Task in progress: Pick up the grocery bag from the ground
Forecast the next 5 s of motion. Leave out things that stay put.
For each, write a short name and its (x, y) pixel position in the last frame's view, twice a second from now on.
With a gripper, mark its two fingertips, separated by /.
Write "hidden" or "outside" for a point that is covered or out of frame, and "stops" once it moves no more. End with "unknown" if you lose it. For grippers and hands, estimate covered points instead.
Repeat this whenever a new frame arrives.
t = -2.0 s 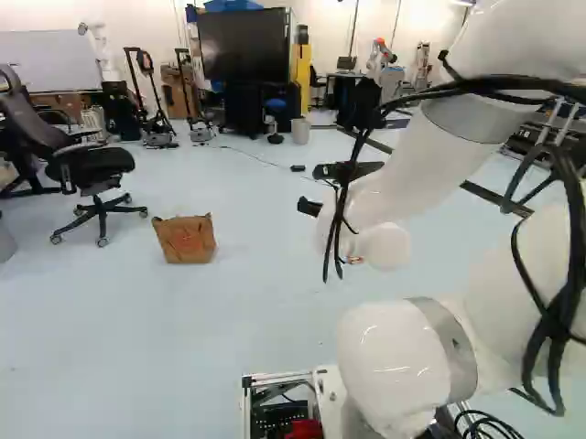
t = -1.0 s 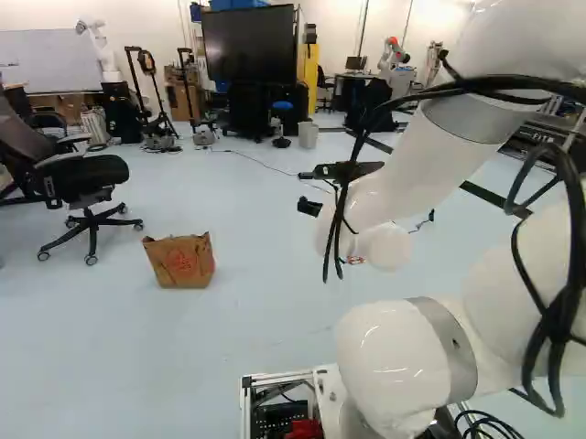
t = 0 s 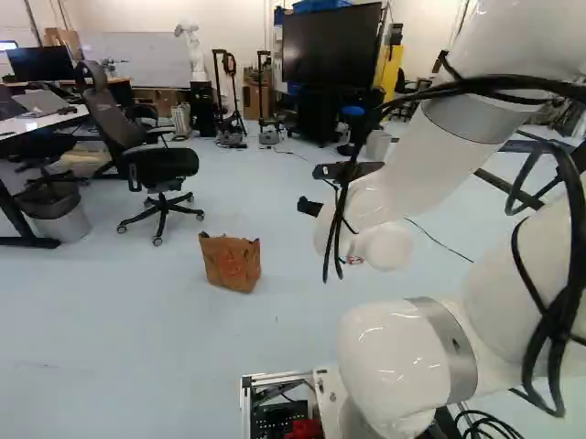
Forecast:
brown paper grocery bag: (231, 262) (257, 266) (279, 275) (299, 284) (303, 303) stops
robot's right gripper: (303, 199)/(343, 197) (303, 199)/(343, 197) (303, 199)/(343, 197) (303, 199)/(343, 197) (302, 196)/(341, 195) (300, 194)/(336, 193) (298, 206)/(333, 205) (296, 226)/(330, 223) (296, 236)/(328, 233) (296, 247)/(327, 243) (295, 253)/(326, 249)

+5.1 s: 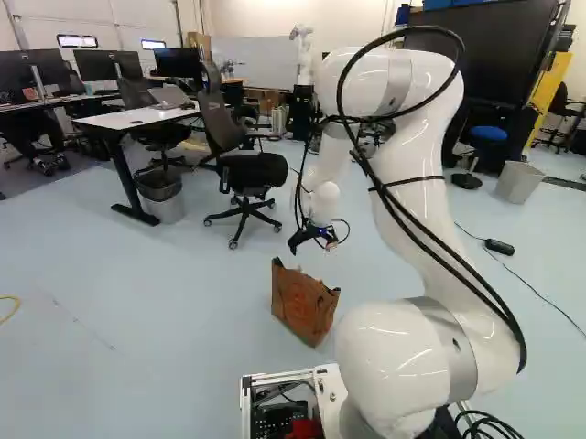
robot's right gripper: (295, 253)/(325, 250) (294, 255)/(323, 252) (293, 259)/(321, 255) (292, 264)/(320, 261) (292, 271)/(318, 264) (294, 280)/(315, 266) (297, 288)/(310, 268) (297, 293)/(309, 272) (297, 298)/(309, 277) (301, 293)/(305, 286) (303, 286)/(303, 285)

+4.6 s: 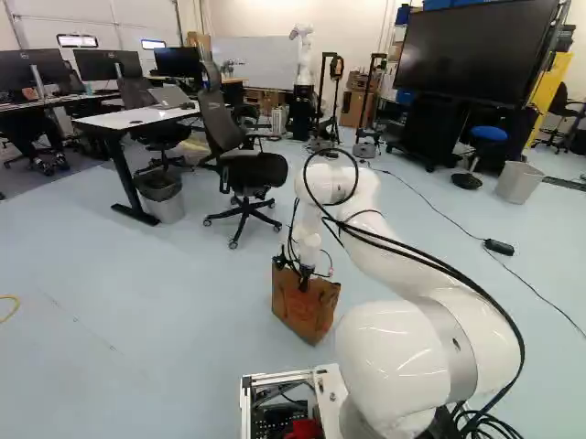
brown paper grocery bag: (304, 301) (306, 296) (308, 290) (309, 286) (310, 281) (311, 277) (312, 272) (313, 267) (315, 264) (318, 263) (321, 262)
robot's right gripper: (302, 291)/(304, 287) (303, 285)/(303, 284) (305, 280)/(306, 279) (306, 275)/(307, 274) (307, 269)/(308, 269) (308, 264)/(308, 264) (309, 258)/(309, 258) (310, 254)/(310, 254) (312, 251)/(312, 251) (314, 249)/(315, 249) (317, 248)/(318, 247)

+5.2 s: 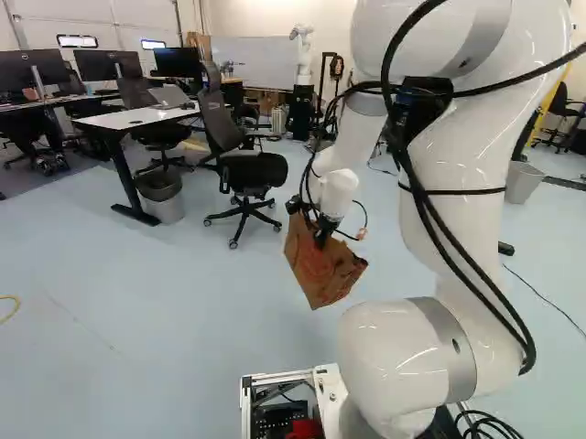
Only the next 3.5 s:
brown paper grocery bag: (322, 262) (324, 261) (325, 254) (325, 244) (324, 226) (322, 209) (319, 198) (317, 194)
robot's right gripper: (318, 247)/(319, 247) (320, 246)/(320, 245) (320, 241)/(321, 241) (321, 233)/(322, 232) (322, 220)/(323, 220) (322, 208)/(323, 208) (321, 200)/(322, 200) (321, 197)/(322, 197)

